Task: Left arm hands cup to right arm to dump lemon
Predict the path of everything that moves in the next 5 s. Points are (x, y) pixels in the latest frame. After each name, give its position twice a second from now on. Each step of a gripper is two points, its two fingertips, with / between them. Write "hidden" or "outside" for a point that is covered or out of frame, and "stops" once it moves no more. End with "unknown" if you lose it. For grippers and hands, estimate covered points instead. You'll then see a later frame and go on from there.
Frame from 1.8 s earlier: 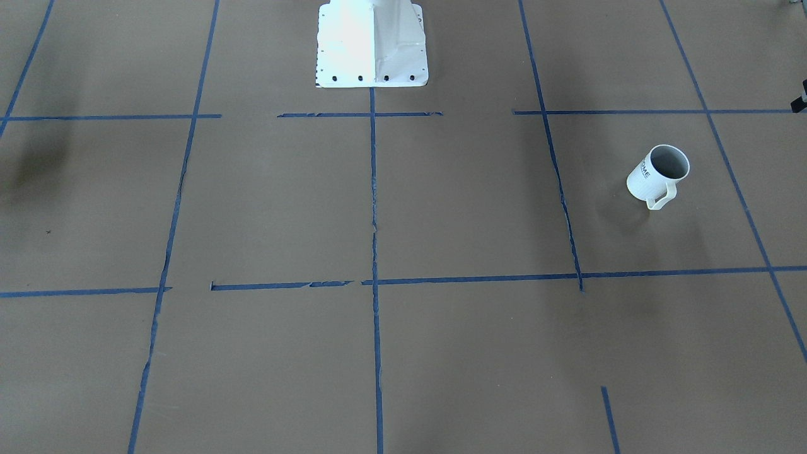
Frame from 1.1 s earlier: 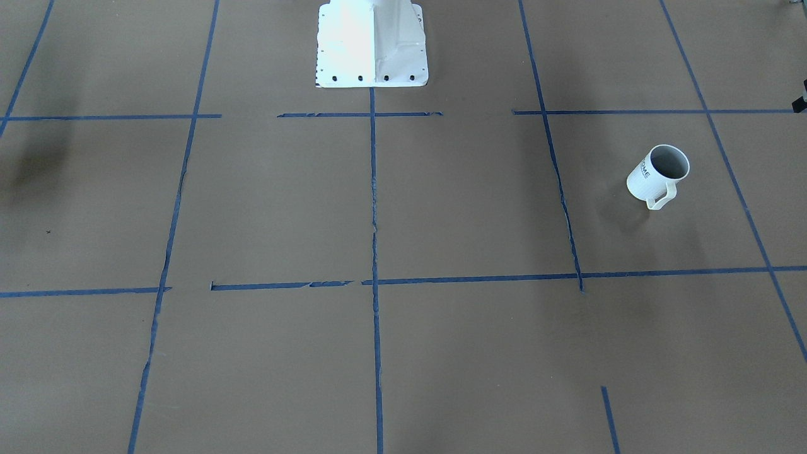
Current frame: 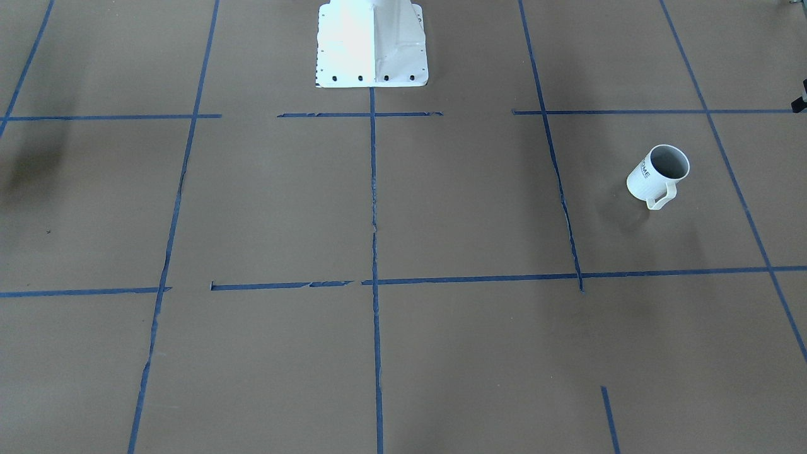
white mug: (658, 177) (658, 177) (658, 177) (658, 177) (658, 177) (650, 180) (613, 185) (557, 191) (486, 196) (415, 200) (363, 197)
robot's left gripper: outside/(796, 109) outside/(784, 116) (771, 142)/(730, 136) (732, 158)/(693, 157) (701, 173)/(661, 172) (680, 178)/(664, 178) (652, 176)/(650, 176) (561, 180)/(559, 180) (478, 176)/(476, 177) (423, 204)/(421, 205) (377, 187)/(375, 187)
robot's right gripper: outside outside outside outside outside outside outside (30, 144)/outside (142, 178)/(88, 207) (255, 161)/(204, 189) (318, 133)/(271, 157)

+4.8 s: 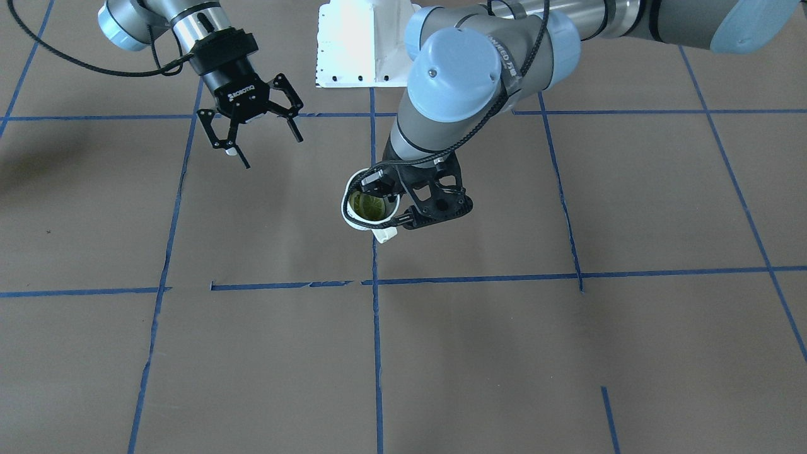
white mug: (371, 203) (350, 188) (329, 172) (317, 161) (315, 154) (312, 147) (284, 148) (232, 157) (181, 166) (124, 170) (63, 170)
lemon slices: (369, 206) (349, 187) (328, 168) (316, 156) (314, 151) (311, 145) (284, 147) (232, 157) (180, 167) (153, 172) hidden
robot's left gripper: (393, 196)/(391, 196) (360, 174)/(358, 175) (350, 162)/(347, 163) (344, 152)/(341, 152) (340, 144)/(338, 144) (334, 133)/(332, 133) (344, 123)/(314, 124) (353, 103)/(296, 100) (373, 100)/(318, 96) (385, 109)/(331, 107) (386, 110)/(332, 108)
robot's right gripper: (300, 143)/(252, 167) (330, 128)/(285, 152) (336, 134)/(290, 157) (338, 135)/(292, 158) (338, 137)/(291, 159) (341, 138)/(293, 160) (333, 153)/(290, 171) (318, 162)/(274, 177) (234, 182)/(183, 191) (135, 187)/(83, 191) (61, 188)/(11, 191)

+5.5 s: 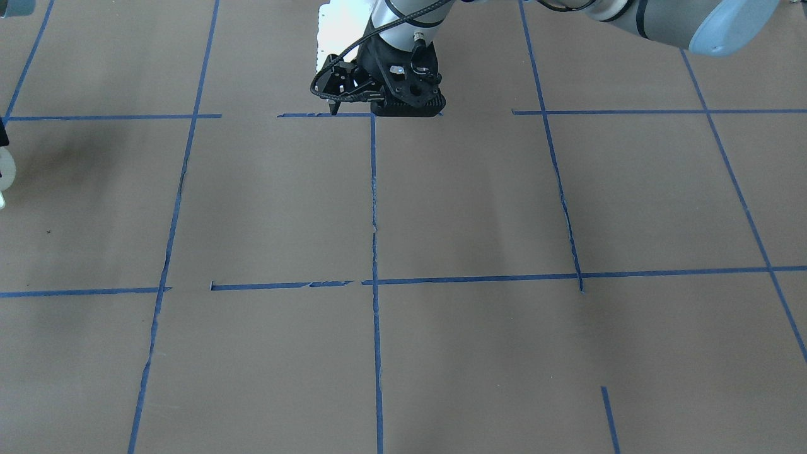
white mug: (3, 170) hidden hidden hidden hidden hidden hidden hidden hidden hidden (10, 261)

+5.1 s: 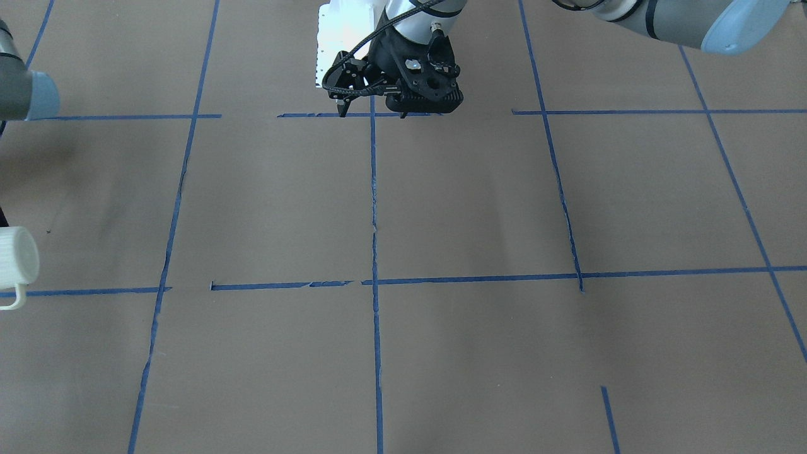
white mug: (10, 261) (121, 231) (230, 199) (307, 150) (317, 142) (322, 141) (324, 140) (325, 140) (326, 139) stops
robot's left gripper: (398, 114)/(343, 112) (404, 118)/(348, 117) (407, 125)/(351, 125) (398, 124)/(339, 128) (399, 122)/(342, 128) (384, 120)/(335, 126) (372, 120)/(332, 124) (365, 122)/(338, 125) (364, 122)/(340, 125) (354, 124)/(352, 125) (351, 119)/(350, 119)
robot's right gripper: outside/(3, 274) (138, 259)/(120, 264) (265, 209)/(220, 217) (336, 165)/(288, 171) (344, 155)/(295, 160) (347, 154)/(298, 157) stops

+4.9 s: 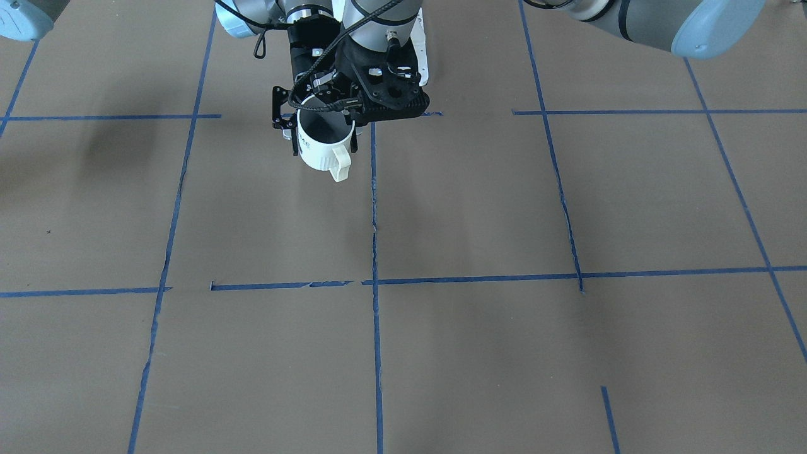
white mug: (325, 136) (376, 128) (431, 122) (542, 146) (654, 171) (674, 179) (678, 184) (667, 183) (661, 180) stops
robot's left gripper: (352, 120)/(350, 120) (371, 113)/(369, 113) (466, 104)/(464, 104) (599, 112)/(598, 112) (691, 156)/(690, 156) (717, 178)/(715, 178) (711, 176)/(709, 176) (693, 176)/(692, 176) (689, 175)/(687, 175) (701, 172)/(681, 168) (761, 155)/(716, 145)
robot's right gripper: (352, 152)/(298, 155) (356, 154)/(305, 159) (336, 169)/(285, 177) (259, 180)/(202, 191) (138, 207)/(72, 223) (16, 206)/outside outside outside outside outside outside

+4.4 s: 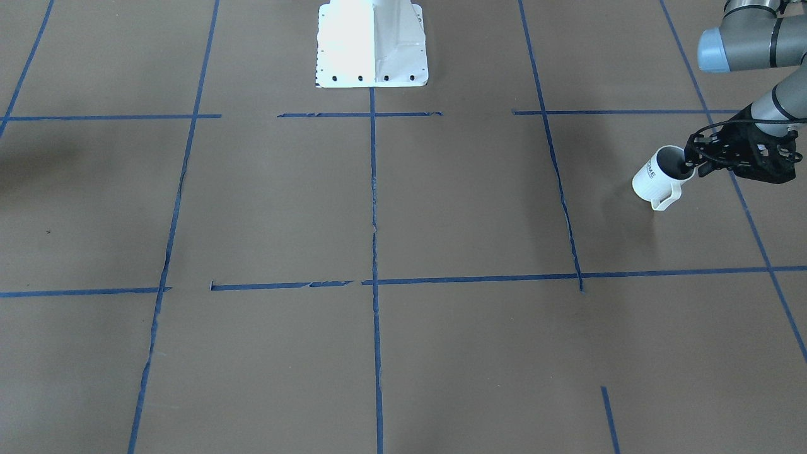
robot's left gripper: (698, 173)/(684, 170) (745, 159)/(702, 149) outside/(790, 123) outside outside/(804, 98) outside/(804, 98) outside/(804, 99) outside/(805, 100) outside outside outside

